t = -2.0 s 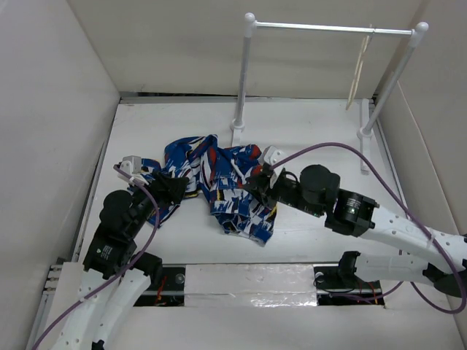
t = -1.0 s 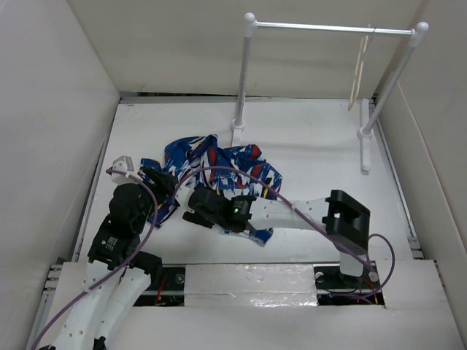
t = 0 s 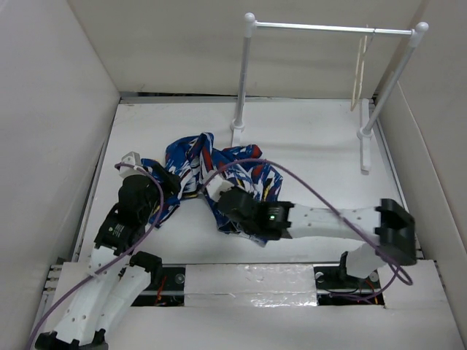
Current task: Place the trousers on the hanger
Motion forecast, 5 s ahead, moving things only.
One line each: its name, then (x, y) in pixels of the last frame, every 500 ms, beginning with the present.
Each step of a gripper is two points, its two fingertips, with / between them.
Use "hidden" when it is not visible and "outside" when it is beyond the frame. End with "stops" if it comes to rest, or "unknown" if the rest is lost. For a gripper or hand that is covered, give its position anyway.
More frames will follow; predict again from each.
blue patterned trousers: (215, 181) (238, 188) (262, 196) (272, 198) (269, 198) (263, 197) (261, 189) (258, 179) (257, 176) (260, 171) (258, 171)
robot's left gripper: (161, 185)/(177, 177) (183, 191)/(194, 186) (182, 193)/(194, 187) (174, 206)/(187, 195) (177, 206)/(179, 204) (137, 156)/(137, 156) (145, 130)/(145, 130) (116, 125)/(116, 125) (128, 123)/(128, 123) (141, 106)/(154, 97) (148, 132)/(148, 132)
robot's right gripper: (232, 187)/(232, 187) (318, 159)/(319, 158) (346, 167)/(346, 167) (375, 170)/(376, 170) (369, 171)/(370, 171) (373, 174)/(374, 174) (369, 168)/(370, 168) (363, 144)/(363, 144) (362, 144)/(362, 144) (355, 123)/(366, 127) (323, 144)/(323, 144)

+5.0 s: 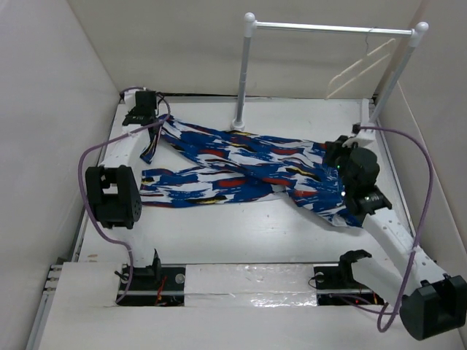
robot's left gripper: (147, 128)/(147, 128) (146, 163)/(154, 159) (145, 158)/(151, 156) (145, 158)/(145, 158) (135, 110)/(135, 110) (130, 113)/(130, 113) (114, 125)/(125, 120) (133, 168)/(139, 161) (148, 209)/(153, 202) (147, 205)/(151, 198) (151, 198)/(151, 198)
robot's right gripper: (328, 141)/(328, 141) (293, 163)/(300, 161) (280, 173)/(286, 169) (281, 172)/(287, 168) (283, 171)/(290, 167) (282, 172)/(289, 167) (281, 173)/(284, 171) (283, 173)/(283, 173) (285, 174)/(287, 172) (283, 175)/(285, 174) (282, 176)/(284, 174)

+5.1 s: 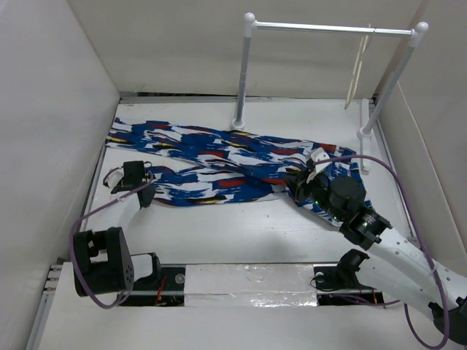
blue patterned trousers: (251, 169) (232, 172) (233, 178) (235, 178) (232, 179) (228, 178) (220, 178) (222, 183) stops
robot's left gripper: (149, 196)/(149, 196) (95, 142)/(95, 142) (93, 169)/(93, 169) (102, 166)/(102, 166) (89, 172)/(89, 172) (80, 178)/(80, 178) (49, 196)/(49, 196) (77, 194)/(77, 194) (90, 193)/(90, 193) (92, 195)/(92, 195) (106, 191)/(106, 191)
robot's right gripper: (282, 176)/(285, 173) (281, 174)/(295, 167) (308, 170)/(332, 169) (333, 172)/(353, 179) (331, 165)/(332, 165) (339, 146)/(339, 146) (340, 130)/(351, 135) (349, 160)/(349, 160) (327, 187)/(329, 188) (321, 163)/(322, 164) (342, 179)/(352, 185)

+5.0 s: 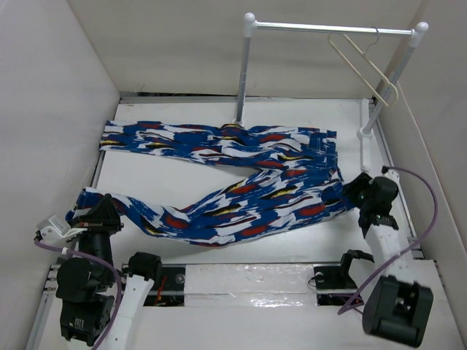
blue patterned trousers: (225, 182) (225, 182) (227, 184) (241, 190) (241, 186) (243, 176) (252, 168) (256, 166) (259, 165) stops
robot's left gripper: (107, 191)/(107, 191) (108, 190)/(108, 190) (108, 190)/(108, 190) (90, 194)/(90, 194) (122, 159)/(122, 159) (105, 151)/(105, 151) (104, 145)/(104, 145) (110, 134)/(110, 134) (122, 119)/(122, 119) (120, 126)/(130, 121) (123, 149)/(133, 142)
robot's right gripper: (343, 184)/(354, 191) (346, 202)/(354, 210) (359, 197)/(359, 197) (392, 194)/(392, 194) (384, 180)/(384, 180) (377, 170)/(377, 170) (382, 152)/(382, 152) (377, 153)/(377, 153) (375, 153)/(375, 153) (372, 142)/(379, 148) (355, 144)/(371, 158)

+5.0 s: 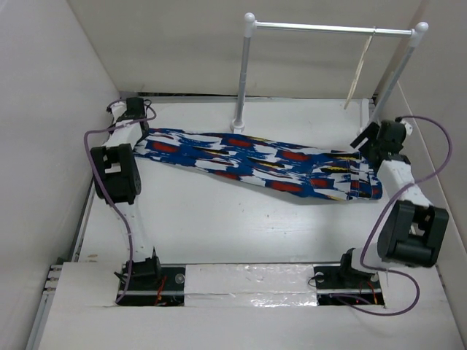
blue patterned trousers: (261, 164) (261, 164) (261, 164) (261, 164) (261, 164) (257, 166) (254, 175) (252, 179) (250, 180) stops
robot's left gripper: (124, 148)/(134, 140) (123, 154)/(134, 143) (136, 160)/(143, 151) (140, 154)/(140, 154) (139, 154)/(139, 154) (129, 164)/(129, 164) (128, 190)/(128, 190) (148, 161)/(150, 158) (218, 161)/(218, 161) (236, 184)/(236, 184) (245, 201)/(245, 201)
robot's right gripper: (357, 142)/(373, 156) (337, 158)/(353, 170) (334, 164)/(351, 175) (336, 174)/(349, 184) (343, 186)/(355, 198) (350, 191)/(350, 191) (354, 194)/(360, 200) (356, 195)/(369, 214) (364, 194)/(364, 194) (352, 174)/(352, 174) (350, 161)/(350, 161)

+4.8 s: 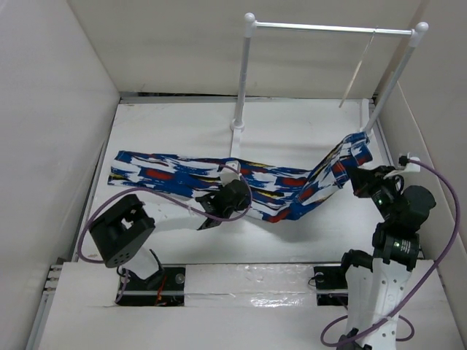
blue patterned trousers: (244, 179) (252, 179) (271, 178) (263, 177) (255, 181) (238, 180) (215, 189) stops
robot's left gripper: (244, 196)/(244, 196) (258, 206)/(258, 206) (297, 224)/(297, 224) (289, 227)/(289, 227) (281, 225)/(282, 225) (191, 185)/(191, 185) (166, 177)/(168, 175) (199, 181)/(208, 179) (191, 174)/(199, 169) (174, 192)/(180, 184) (169, 185)/(175, 178)
robot's right gripper: (350, 166)/(350, 166) (352, 156)/(352, 156) (348, 138)/(348, 138) (336, 133)/(336, 133) (286, 129)/(286, 129) (229, 120)/(229, 120) (161, 182)/(182, 169) (229, 183)/(229, 183) (258, 218)/(258, 218) (270, 218)/(270, 218) (275, 204)/(290, 203)

